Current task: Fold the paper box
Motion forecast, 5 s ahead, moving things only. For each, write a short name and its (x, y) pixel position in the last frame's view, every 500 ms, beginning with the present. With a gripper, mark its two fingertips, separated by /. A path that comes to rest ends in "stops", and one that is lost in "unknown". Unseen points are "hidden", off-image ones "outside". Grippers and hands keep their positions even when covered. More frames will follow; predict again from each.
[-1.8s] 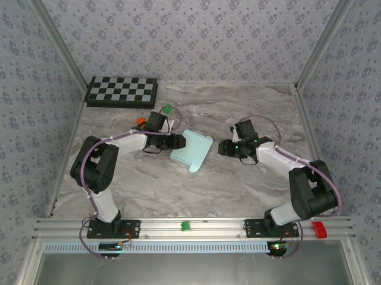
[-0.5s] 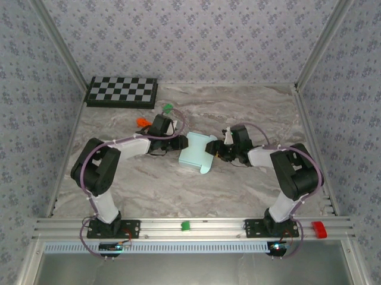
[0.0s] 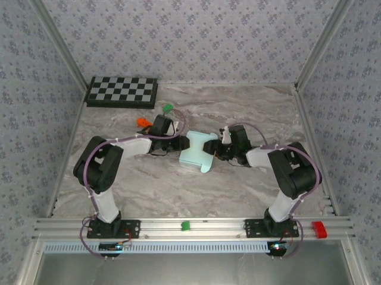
light blue paper box: (198, 151) (199, 147) (199, 145) (199, 142) stops
robot's left gripper: (183, 146)/(189, 145) (187, 145)/(193, 143) (189, 144)/(194, 142) (189, 144)/(194, 142) (183, 143)/(190, 141) (180, 142)/(187, 140) (179, 143)/(186, 142) (178, 143)/(185, 141) (175, 135)/(183, 134) (180, 125)/(195, 127) (191, 127)/(205, 134)
robot's right gripper: (203, 148)/(209, 152) (204, 144)/(210, 146) (203, 139)/(210, 141) (197, 133)/(204, 134) (197, 128)/(205, 130) (204, 138)/(212, 140) (200, 138)/(207, 140) (201, 138)/(207, 141) (202, 135)/(209, 139) (219, 131)/(227, 135) (238, 140)/(247, 145)

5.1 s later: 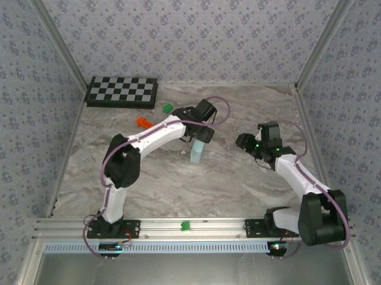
light blue paper box: (199, 141) (198, 140) (198, 141) (196, 145) (196, 149) stops
robot's left gripper: (191, 129)/(206, 135) (193, 133)/(203, 138) (196, 134)/(204, 140) (196, 136)/(201, 144) (199, 140)/(199, 150) (201, 141)/(199, 153) (202, 139)/(199, 158) (195, 115)/(202, 136) (152, 115)/(173, 122) (162, 138)/(175, 140) (168, 144)/(177, 145)
robot's right gripper: (239, 141)/(247, 147) (239, 141)/(247, 147) (239, 142)/(247, 147) (239, 142)/(248, 147) (240, 143)/(248, 149) (240, 144)/(249, 150) (240, 146)/(249, 152) (236, 139)/(246, 144) (227, 133)/(238, 133) (219, 140)/(227, 138) (217, 143)/(223, 142)

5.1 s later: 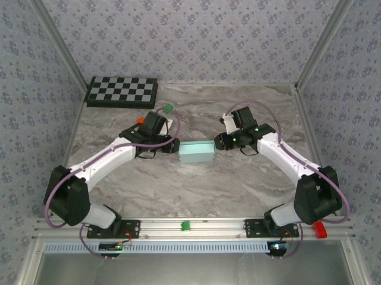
robot's left gripper: (168, 144)/(176, 145) (170, 146)/(177, 147) (171, 146)/(177, 147) (172, 146)/(178, 147) (175, 147)/(179, 147) stops
robot's right gripper: (217, 144)/(223, 142) (217, 144)/(222, 143) (217, 145)/(221, 144) (217, 145)/(221, 144) (216, 146)/(218, 145) (214, 147)/(217, 146) (213, 146)/(216, 146) stops

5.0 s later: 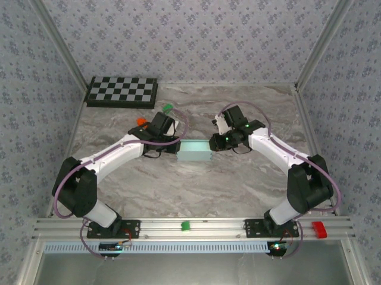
robot's right gripper: (211, 147)/(213, 147) (211, 147)/(213, 147) (211, 149)/(213, 149) (208, 150)/(214, 149) (207, 145)/(215, 144) (207, 145)/(215, 144) (207, 146)/(215, 145) (207, 147)/(215, 146) (210, 146)/(218, 145) stops

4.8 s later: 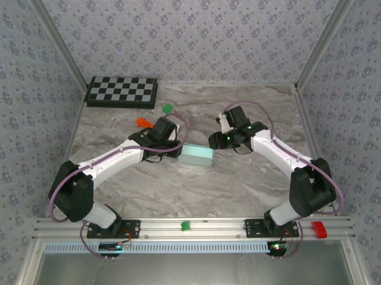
robot's left gripper: (175, 148)/(179, 149) (174, 147)/(178, 148) (173, 142)/(179, 143) (172, 139)/(180, 139) (173, 140)/(180, 140) (174, 141)/(181, 141) (174, 144)/(181, 144) (175, 145)/(181, 145) (175, 147)/(181, 147) stops
robot's right gripper: (211, 144)/(220, 143) (212, 144)/(220, 143) (212, 143)/(220, 143) (212, 143)/(220, 143) (212, 143)/(220, 143) (212, 144)/(221, 143) (213, 145)/(221, 144) (211, 148)/(220, 147) (211, 152)/(220, 151) (211, 153)/(219, 152) (211, 147)/(220, 146)

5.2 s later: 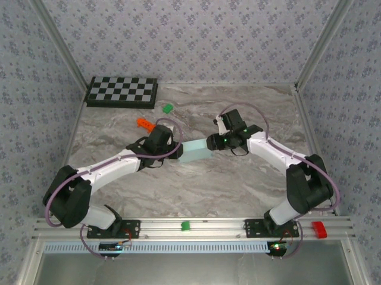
light blue paper box: (195, 150) (196, 149) (195, 149) (195, 149) (192, 146) (190, 136) (191, 131) (193, 131) stops
robot's left gripper: (174, 149)/(180, 149) (170, 143)/(181, 144) (177, 134)/(193, 145) (188, 138)/(198, 151) (189, 141)/(193, 149) (185, 131)/(190, 138) (190, 128)/(193, 135) (192, 130)/(195, 137) (191, 129)/(196, 140) (189, 127)/(198, 144) (161, 119)/(181, 130)
robot's right gripper: (210, 144)/(219, 143) (212, 143)/(221, 142) (224, 143)/(234, 143) (230, 146)/(240, 146) (231, 148)/(241, 148) (233, 149)/(243, 149) (240, 148)/(250, 150) stops

